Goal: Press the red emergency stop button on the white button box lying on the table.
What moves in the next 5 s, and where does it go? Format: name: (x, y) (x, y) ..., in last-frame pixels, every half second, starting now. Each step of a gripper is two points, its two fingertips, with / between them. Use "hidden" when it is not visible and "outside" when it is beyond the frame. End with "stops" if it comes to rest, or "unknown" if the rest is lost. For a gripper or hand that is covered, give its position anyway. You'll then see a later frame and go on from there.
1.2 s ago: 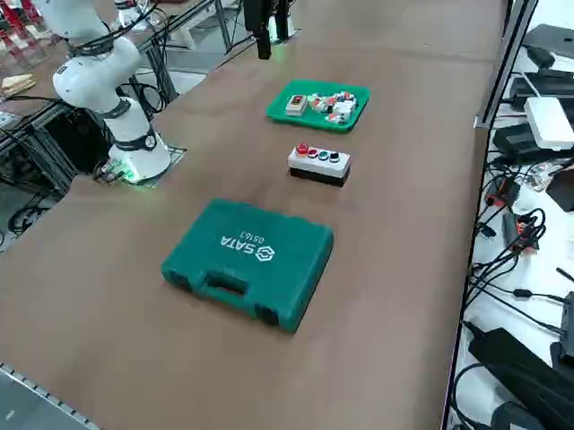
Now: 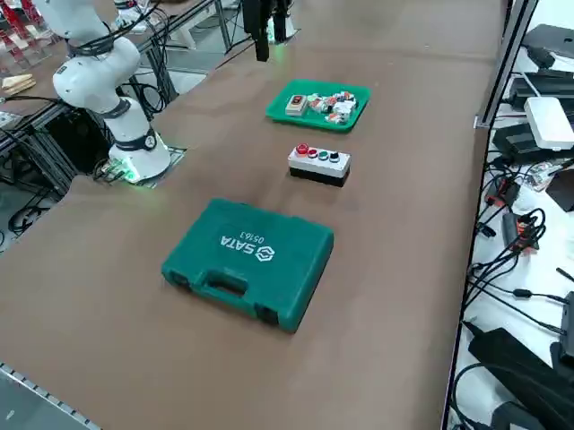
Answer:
gripper: (263, 61)/(281, 42) (263, 66)/(279, 50) (266, 65)/(267, 64) (263, 68)/(263, 67) (291, 96)/(291, 96) (299, 125)/(299, 124) (300, 137)/(300, 137) (303, 141)/(303, 140) (302, 145)/(302, 145) stops

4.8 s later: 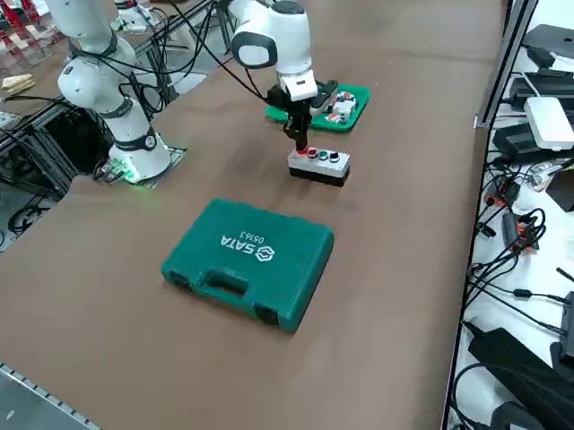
gripper: (302, 147)/(302, 147) (302, 147)/(302, 147) (302, 149)/(302, 148) (303, 149)/(303, 148) (301, 143)/(302, 143) (299, 104)/(299, 103) (286, 82)/(302, 68) (256, 74)/(278, 54) (256, 57)/(277, 39) (265, 58)/(283, 39) (260, 55)/(277, 37)

